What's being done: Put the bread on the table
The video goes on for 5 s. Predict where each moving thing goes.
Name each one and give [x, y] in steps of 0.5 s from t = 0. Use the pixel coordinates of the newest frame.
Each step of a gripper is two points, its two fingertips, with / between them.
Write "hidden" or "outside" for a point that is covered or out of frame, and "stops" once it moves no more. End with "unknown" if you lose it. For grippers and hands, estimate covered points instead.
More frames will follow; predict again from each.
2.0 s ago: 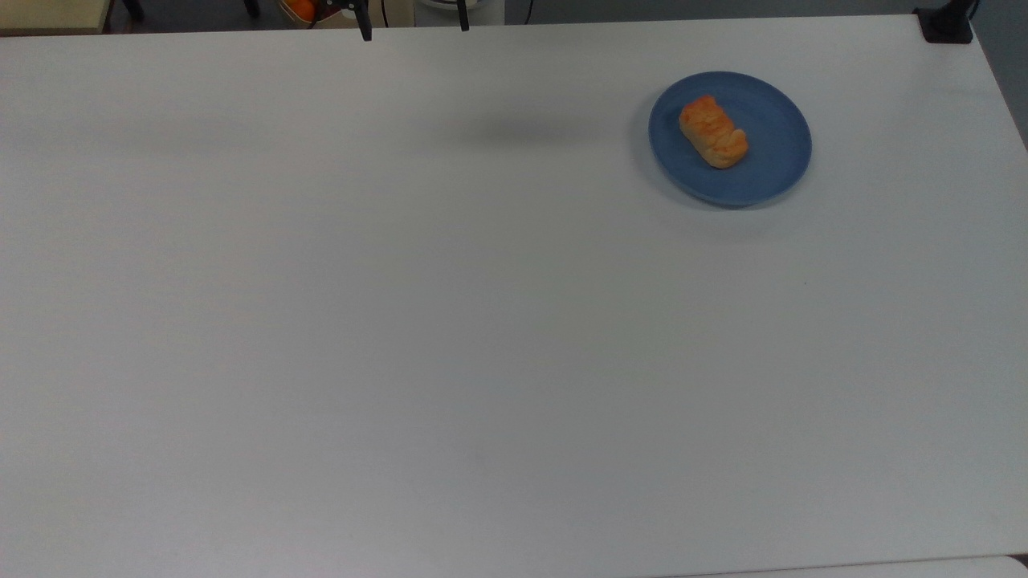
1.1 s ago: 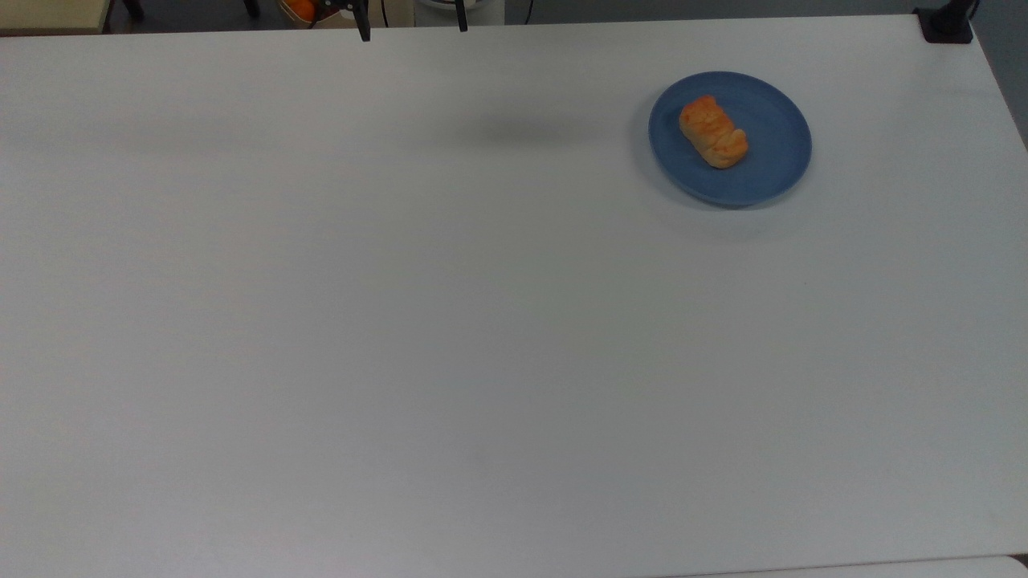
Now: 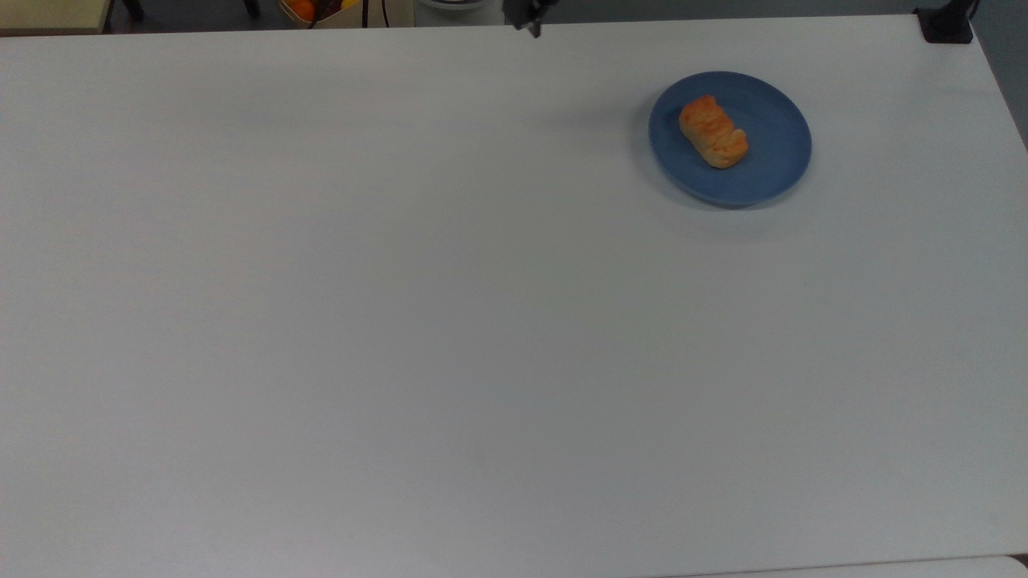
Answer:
golden bread roll: [713, 132] [713, 132] [713, 132] [713, 132] [713, 132] [713, 132] [715, 132] [702, 121] [666, 94] [538, 45] [371, 42]
black robot gripper: [537, 35]/[612, 0] [611, 51]/[680, 10] [665, 93]/[731, 61] [685, 122]/[748, 92] [689, 141]/[748, 114] [691, 146]/[737, 124] [700, 141]/[729, 124] [686, 129]/[718, 111] [648, 100]/[684, 82] [517, 40]/[556, 30] [348, 35]/[390, 29]

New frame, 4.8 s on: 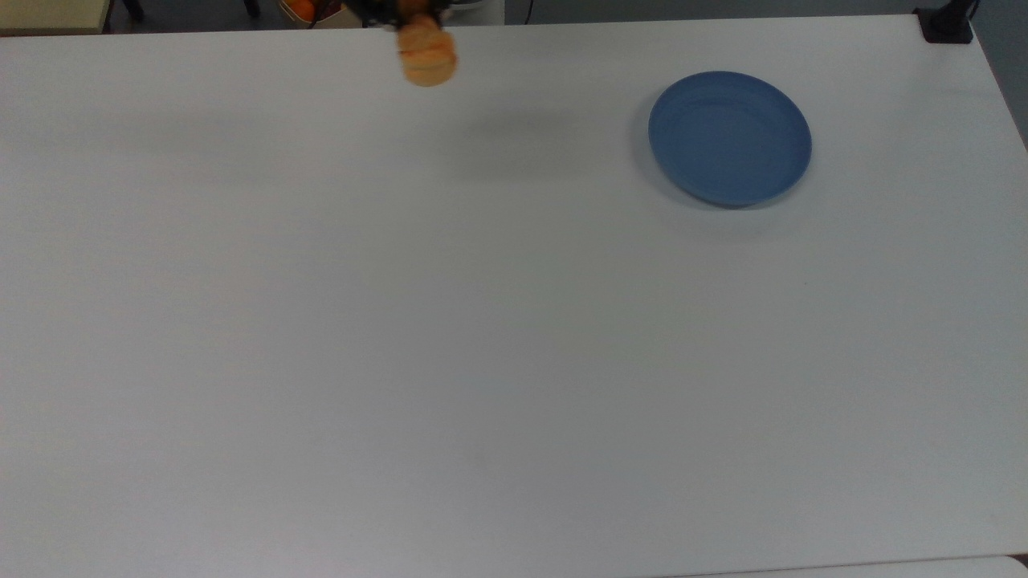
golden bread roll: [422, 40] [276, 46] [172, 77] [122, 118] [113, 142] stops
black robot gripper: [398, 32]/[440, 26] [253, 40]/[297, 36] [150, 70]/[194, 71] [101, 111]/[143, 117] [92, 135]/[134, 140] [79, 143]/[142, 140] [62, 137]/[138, 133] [60, 88]/[134, 101] [111, 37]/[187, 61] outside outside

